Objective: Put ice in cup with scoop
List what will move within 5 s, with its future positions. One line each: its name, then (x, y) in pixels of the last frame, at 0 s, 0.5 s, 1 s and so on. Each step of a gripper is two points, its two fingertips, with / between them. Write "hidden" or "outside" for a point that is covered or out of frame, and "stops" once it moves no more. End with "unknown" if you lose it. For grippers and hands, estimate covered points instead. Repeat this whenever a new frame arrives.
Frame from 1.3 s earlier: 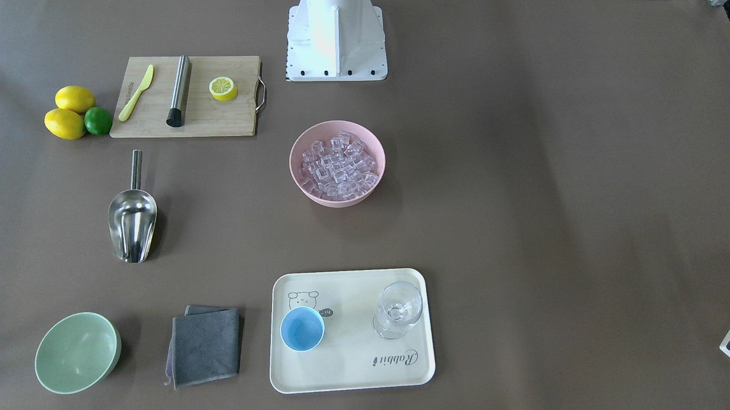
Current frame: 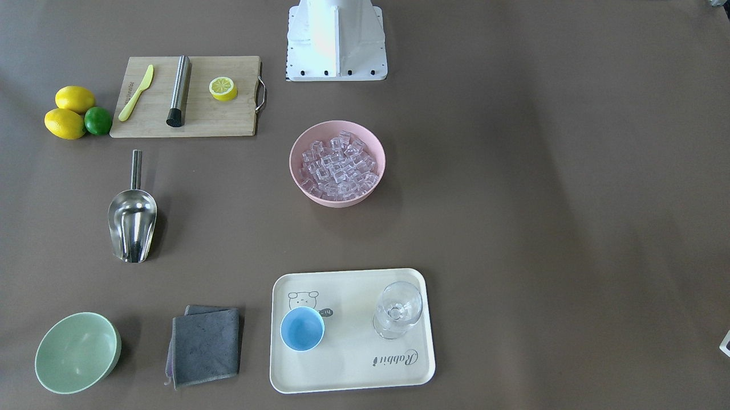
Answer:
metal scoop: (133, 216) (133, 216) (133, 216) (133, 216) (133, 216) (133, 216) (135, 215) (136, 213) (134, 205) (145, 191) (162, 176)
robot's left gripper: outside outside/(718, 150) (690, 177)/(652, 169) (584, 193)/(550, 173) (543, 184)/(513, 157) (502, 176)/(478, 145) (476, 167)/(456, 133) (445, 165)/(431, 130) (409, 174)/(399, 139) (393, 186)/(388, 155) (385, 196)/(383, 166)
robot's right gripper: outside outside (15, 185)/outside (117, 180)/(74, 184) (147, 175)/(106, 179) (162, 171)/(122, 175) (162, 170)/(127, 173) (152, 171)/(143, 172) (153, 160)/(143, 161) (145, 144)/(135, 147) (145, 139)/(135, 144)

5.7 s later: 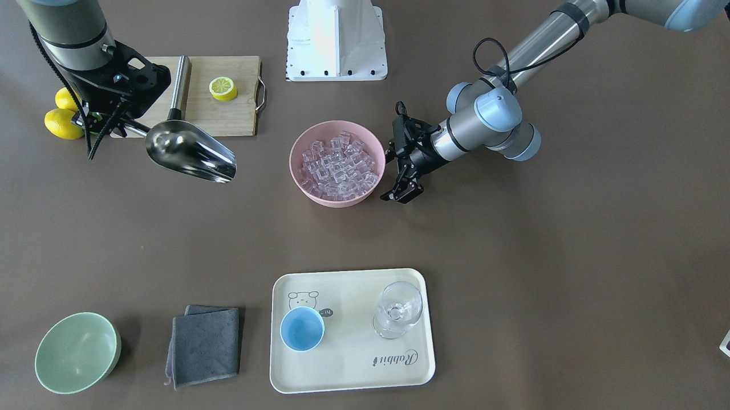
metal scoop: (182, 148) (180, 127) (210, 130) (241, 135) (263, 146) (283, 152) (299, 156) (308, 158) (316, 162) (323, 165) (323, 165)
clear ice cubes: (338, 166) (338, 166) (338, 166) (338, 166) (338, 165) (340, 165) (343, 165) (347, 165) (351, 167) stops
robot's left gripper: (382, 204)/(378, 171) (378, 202)/(375, 169) (376, 201)/(373, 168) (372, 197)/(369, 164) stops
robot's right gripper: (132, 126)/(125, 134) (112, 122)/(109, 131) (146, 130)/(145, 140) (179, 131)/(179, 141) (195, 135)/(195, 146) (212, 139)/(213, 149) (229, 140)/(229, 150) (238, 138)/(238, 148) (250, 144)/(249, 154) (265, 147)/(264, 156) (264, 146)/(263, 155)

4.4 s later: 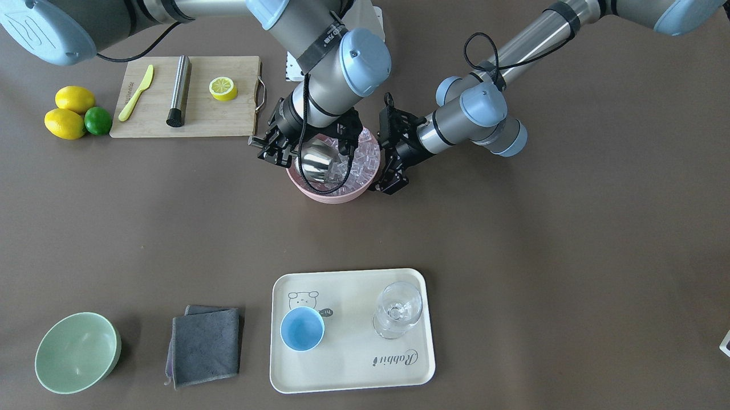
metal scoop: (323, 165) (323, 165) (323, 165) (323, 165) (326, 165) (317, 159) (307, 152) (295, 155) (280, 165) (265, 174) (257, 211)
pink bowl of ice: (333, 162) (331, 167) (330, 173) (329, 178) stops
clear ice cubes: (355, 167) (353, 170) (352, 172) (350, 174) (354, 174) (343, 167) (332, 160) (314, 162) (292, 170) (269, 178) (261, 214)
robot's left gripper: (368, 194)/(366, 161) (368, 194)/(366, 161) (368, 194)/(366, 162) (368, 195)/(366, 162) (373, 199)/(370, 166) (375, 202)/(372, 169) (377, 203)/(374, 170) (384, 205)/(381, 172) (417, 196)/(410, 161) (456, 191)/(443, 156) (524, 203)/(499, 166)
robot's right gripper: (264, 148)/(263, 157) (263, 146)/(262, 155) (268, 149)/(267, 158) (269, 152)/(267, 160) (272, 153)/(269, 161) (260, 145)/(257, 153) (255, 136)/(250, 144) (261, 136)/(255, 144) (261, 136)/(255, 144) (233, 141)/(226, 149) (212, 161)/(202, 167)

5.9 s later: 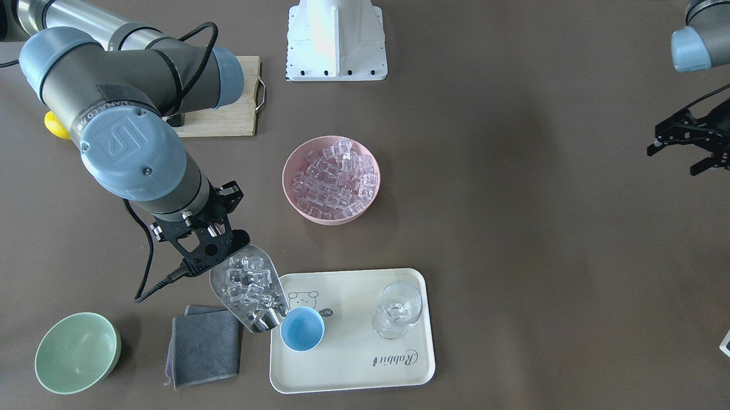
metal scoop: (245, 281) (252, 279) (258, 277) (264, 275) (268, 274) (234, 267) (156, 252) (77, 238) (33, 226) (44, 216) (70, 212)
clear ice cubes: (249, 284) (260, 290) (272, 296) (284, 306) (299, 323) (307, 333) stops
robot's left gripper: (685, 172)/(646, 154) outside/(707, 135) outside/(727, 130) outside outside outside outside outside stops
robot's right gripper: (220, 220)/(209, 226) (225, 222)/(215, 228) (228, 213)/(218, 219) (229, 211)/(219, 218) (232, 211)/(222, 217) (225, 210)/(215, 217) (152, 195)/(140, 201) (68, 175)/(55, 179) (52, 172)/(41, 173) (69, 165)/(59, 166) (94, 162)/(84, 163)

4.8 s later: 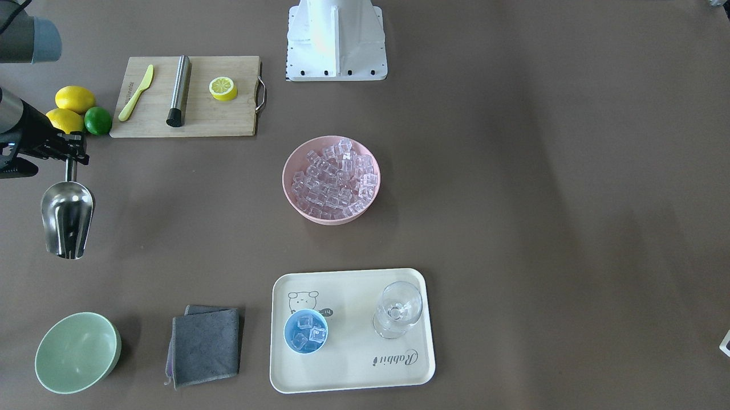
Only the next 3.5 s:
robot's right gripper: (88, 162)/(79, 162) (94, 168)/(85, 169) (92, 169)/(81, 170) (101, 169)/(67, 171) (81, 180)/(36, 184) outside outside outside

